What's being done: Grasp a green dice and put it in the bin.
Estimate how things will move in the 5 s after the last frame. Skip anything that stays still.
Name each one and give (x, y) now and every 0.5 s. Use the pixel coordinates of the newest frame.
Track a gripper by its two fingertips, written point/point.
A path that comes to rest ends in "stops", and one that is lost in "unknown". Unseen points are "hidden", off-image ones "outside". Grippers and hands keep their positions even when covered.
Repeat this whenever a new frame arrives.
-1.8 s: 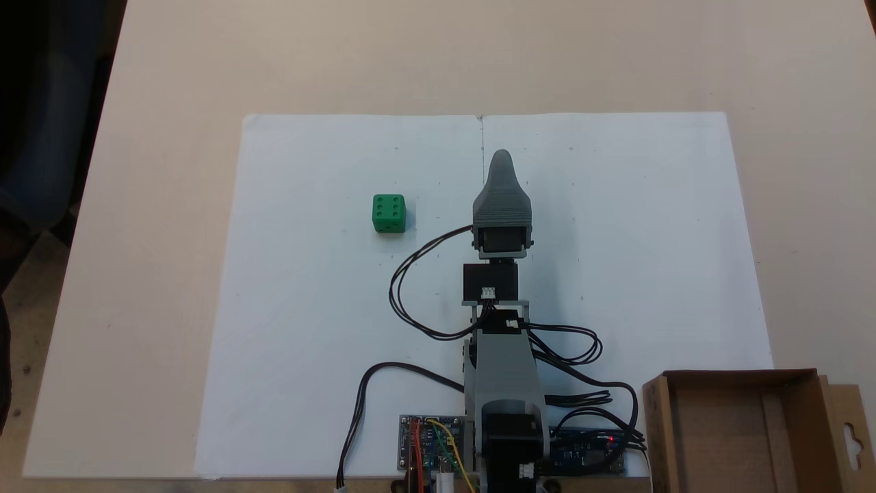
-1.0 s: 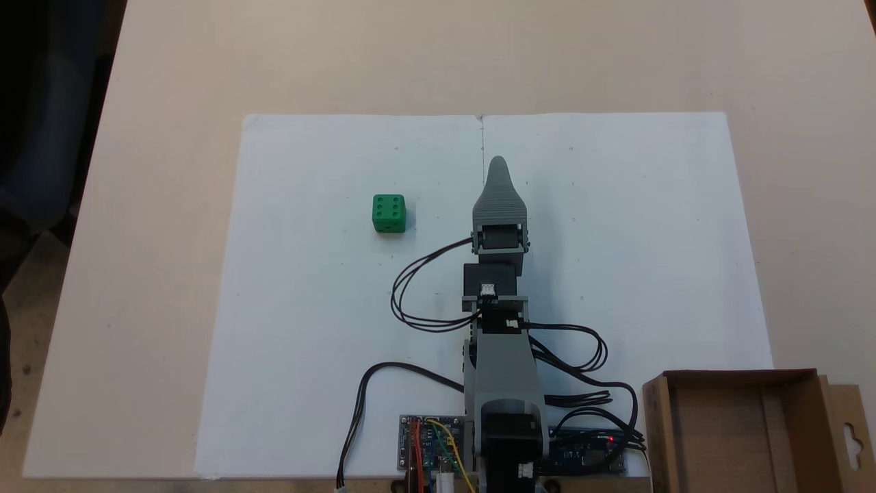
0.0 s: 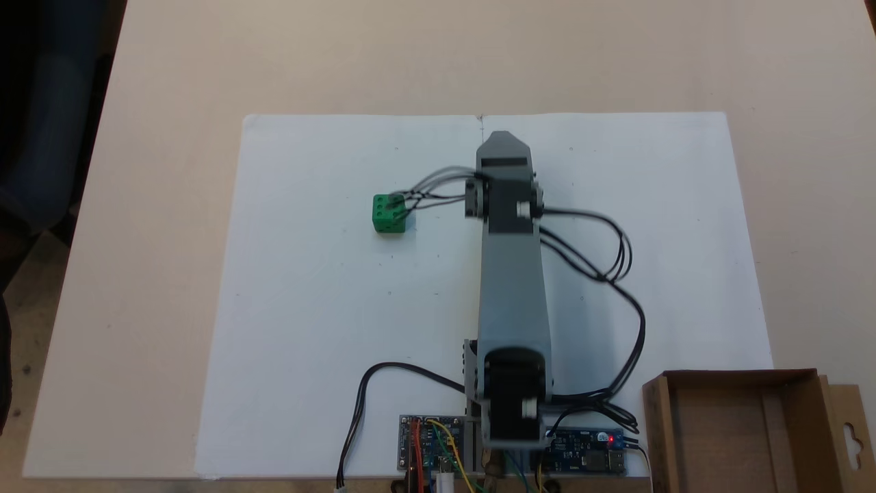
gripper: (503, 70)/(496, 120) (426, 44)/(449, 95) (328, 70)/(370, 106) (287, 104)/(335, 129) (293, 127)/(340, 144) (296, 142)/(342, 156) (300, 156)/(345, 168) (313, 159)/(356, 172) (315, 171)/(357, 182) stops

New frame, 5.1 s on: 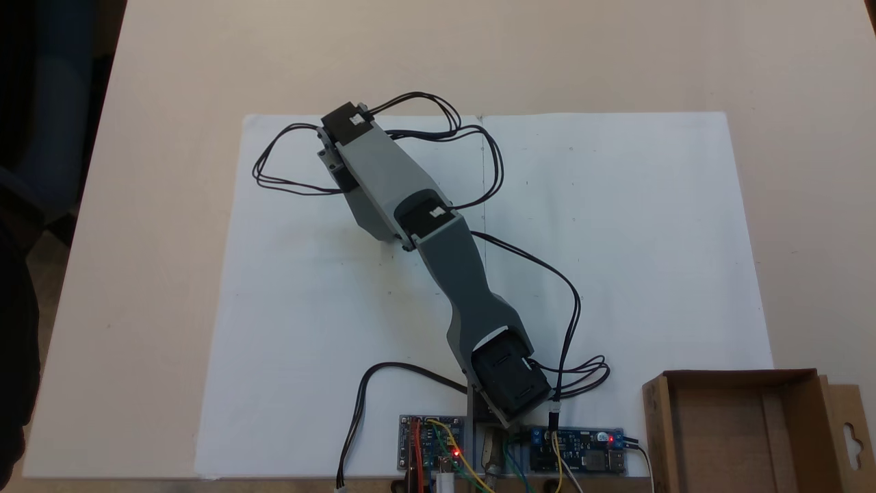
gripper: (321, 175)/(359, 185) (329, 178)/(359, 186) (341, 175)/(362, 182) (487, 60)/(501, 81) (709, 99)/(695, 126) (874, 258)/(836, 268) outside outside/(872, 440) outside (853, 93)/(801, 138) outside/(571, 23)

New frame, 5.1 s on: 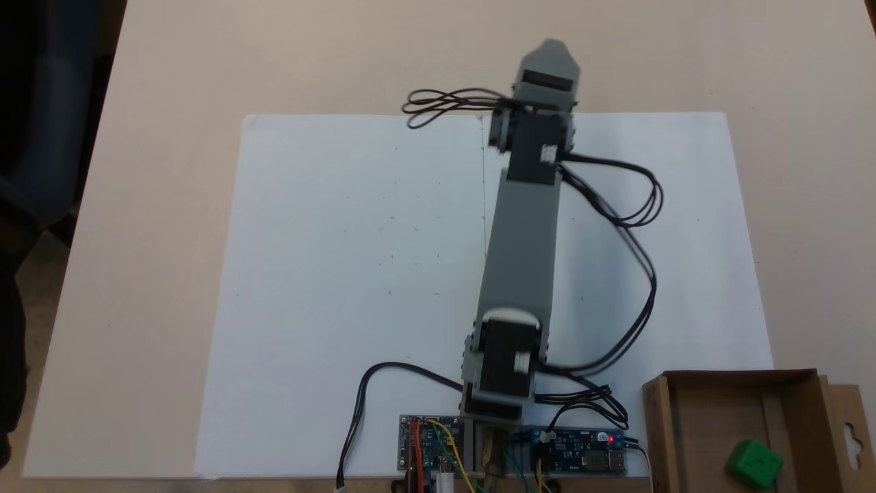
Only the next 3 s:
gripper: outside/(545, 30) (532, 57)/(526, 100) (509, 128)/(506, 160) (499, 157)/(496, 180) (504, 156)/(498, 166) (508, 166)/(501, 163) unknown

